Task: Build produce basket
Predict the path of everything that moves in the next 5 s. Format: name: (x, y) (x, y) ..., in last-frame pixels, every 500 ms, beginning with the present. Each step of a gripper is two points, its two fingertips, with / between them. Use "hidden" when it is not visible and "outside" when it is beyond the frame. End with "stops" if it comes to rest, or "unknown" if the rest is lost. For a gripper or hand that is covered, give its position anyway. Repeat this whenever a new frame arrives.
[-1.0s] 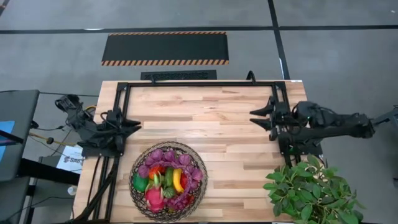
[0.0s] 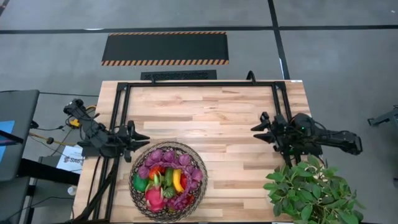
robot's left gripper: (150, 140)/(150, 143) (151, 138)/(151, 141) (153, 138)/(153, 141) (155, 135)/(155, 138) (155, 129)/(155, 132) stops

